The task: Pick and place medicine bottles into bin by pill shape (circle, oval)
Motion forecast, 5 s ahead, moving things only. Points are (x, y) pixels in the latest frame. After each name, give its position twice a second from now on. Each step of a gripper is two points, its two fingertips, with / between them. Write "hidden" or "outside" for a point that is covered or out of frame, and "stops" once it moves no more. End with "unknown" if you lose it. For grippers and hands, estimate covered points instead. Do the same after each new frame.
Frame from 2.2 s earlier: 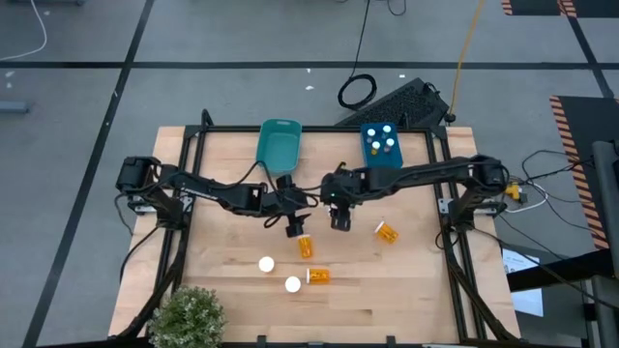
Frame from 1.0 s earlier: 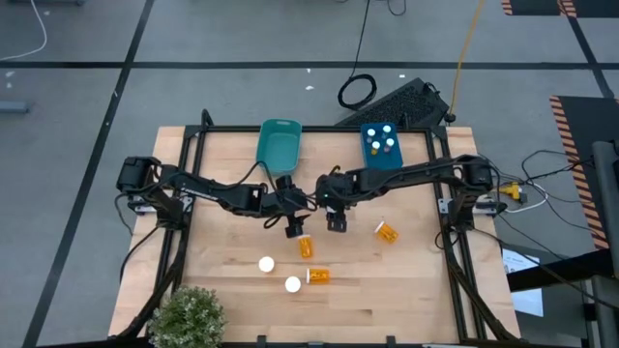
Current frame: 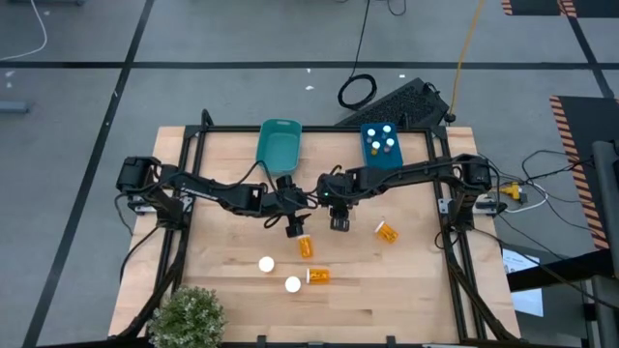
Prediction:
robot's left gripper: (307, 195)/(311, 213) (307, 195)/(311, 213) (308, 195)/(312, 213) (310, 196)/(314, 214) (310, 196)/(314, 214) (312, 196)/(316, 214) (312, 196)/(316, 214) (312, 196)/(316, 214) (313, 196)/(317, 214) (313, 196)/(317, 214) (310, 209)/(313, 227)
robot's right gripper: (332, 213)/(333, 206) (336, 210)/(336, 203) (361, 188)/(363, 181) (381, 153)/(385, 147) (383, 153)/(387, 148) (386, 154)/(390, 149) (387, 159)/(391, 154) (387, 159)/(391, 154) (387, 160)/(392, 154) (386, 154)/(392, 147) (377, 174)/(383, 165)

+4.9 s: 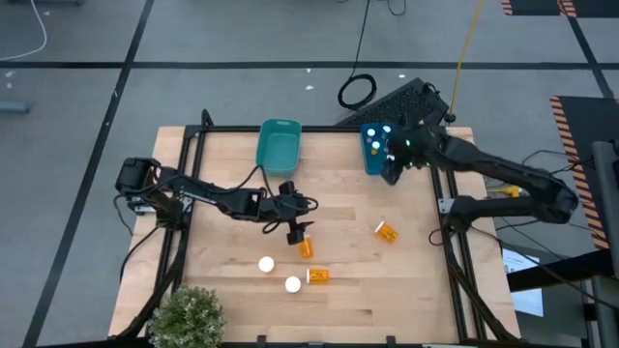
orange pill bottle with white cap: (306, 246) (306, 246) (306, 246) (306, 246) (306, 246) (306, 246) (306, 245) (307, 245) (308, 242) (309, 236) (312, 233)
robot's left gripper: (311, 204)/(314, 222) (310, 216)/(313, 236) (302, 228)/(299, 247) (301, 221)/(293, 237) (307, 235)/(294, 247) (310, 237)/(296, 246) (308, 229)/(296, 242) (311, 231)/(300, 246) (309, 234)/(301, 245) (307, 224)/(303, 238) (310, 222)/(306, 237)
robot's right gripper: (382, 161)/(388, 153) (365, 204)/(368, 194) (350, 224)/(352, 212) (341, 228)/(342, 217) stops

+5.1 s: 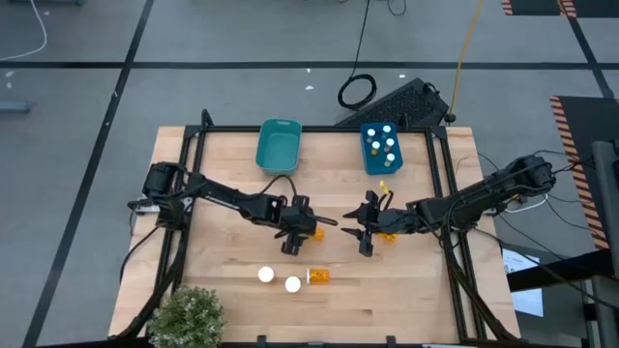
orange pill bottle with white cap: (313, 232) (313, 233) (312, 232) (310, 226) (307, 220) (307, 217) (307, 217) (307, 217) (316, 214) (327, 211) (326, 211)
robot's left gripper: (311, 221)/(308, 237) (312, 221)/(307, 239) (311, 224)/(308, 237) (309, 217)/(307, 230) (303, 211)/(302, 225) (304, 209)/(304, 223) (305, 207)/(304, 221) (306, 207)/(306, 224) (301, 201)/(303, 228) (310, 194)/(310, 221) (314, 195)/(315, 226)
robot's right gripper: (341, 229)/(343, 217) (341, 230)/(343, 219) (341, 230)/(343, 219) (334, 227)/(337, 216) (317, 226)/(323, 210) (305, 225)/(311, 210) (306, 222)/(309, 212) (306, 222)/(308, 212) (317, 222)/(316, 210) (327, 217)/(326, 203) (326, 216)/(325, 202)

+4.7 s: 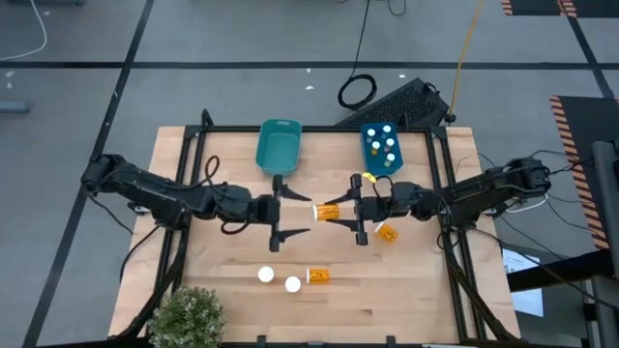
orange pill bottle with white cap: (326, 212) (326, 210) (326, 209) (326, 208) (323, 207) (312, 185) (291, 133) hidden hidden hidden hidden
robot's left gripper: (312, 200)/(311, 228) (316, 196)/(318, 226) (319, 195)/(320, 219) (320, 199)/(320, 217) (319, 199)/(320, 216) (302, 183)/(304, 200) (280, 121)/(286, 137) (275, 123)/(282, 133) (268, 129)/(275, 137) stops
robot's right gripper: (326, 218)/(325, 204) (326, 216)/(325, 202) (326, 216)/(325, 201) (326, 216)/(325, 201) (326, 217)/(326, 200) (348, 219)/(350, 193) (350, 226)/(351, 203) stops

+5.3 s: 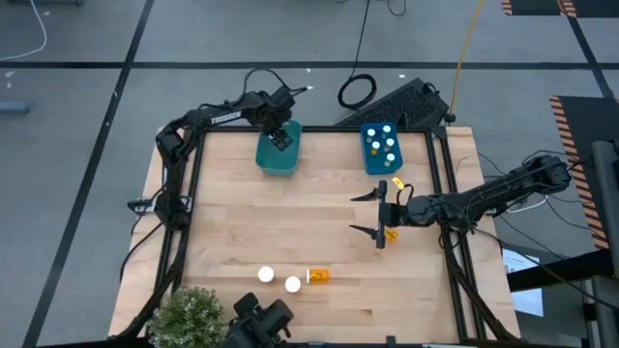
orange pill bottle with white cap: (387, 232) (387, 232) (387, 232) (387, 232) (387, 232) (387, 232) (387, 232) (387, 232) (387, 232) (386, 233) (376, 241)
robot's left gripper: (271, 131)/(279, 140) (269, 130)/(277, 139) (267, 121)/(278, 135) (278, 123)/(288, 138) (295, 172)/(301, 190) (297, 204)/(302, 223) (298, 205)/(302, 225) (302, 209)/(305, 229) (303, 207)/(306, 227) (303, 207)/(306, 227) (308, 206)/(310, 227)
robot's right gripper: (349, 224)/(351, 200) (349, 224)/(351, 200) (350, 227)/(351, 203) (357, 239)/(359, 216) (370, 258)/(371, 235) (379, 269)/(380, 246) (385, 252)/(391, 231) (386, 242)/(395, 223) (386, 240)/(394, 225) (387, 238)/(393, 228) (377, 248)/(381, 238)

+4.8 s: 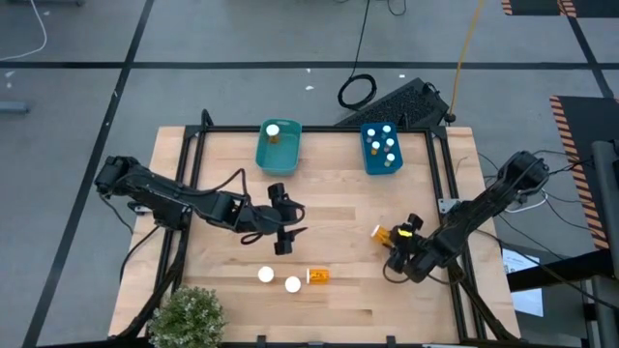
orange pill bottle with white cap: (383, 236) (365, 249) (354, 238) (351, 238) (350, 238) (349, 237) (349, 237) (332, 209) (309, 155) (293, 124) (292, 128)
robot's left gripper: (305, 207)/(307, 227) (311, 208)/(312, 228) (317, 219)/(316, 247) (338, 219)/(337, 248) (347, 223)/(346, 251) (347, 226)/(347, 246) (347, 228)/(347, 245) (335, 219)/(335, 235) (303, 145)/(308, 161) (286, 114)/(293, 126) (283, 122)/(289, 133)
robot's right gripper: (383, 242)/(388, 232) (367, 258)/(368, 245) (355, 246)/(355, 233) (350, 245)/(351, 231) (349, 245)/(350, 231) (349, 245)/(350, 231) (349, 245)/(350, 231) (351, 243)/(356, 219) stops

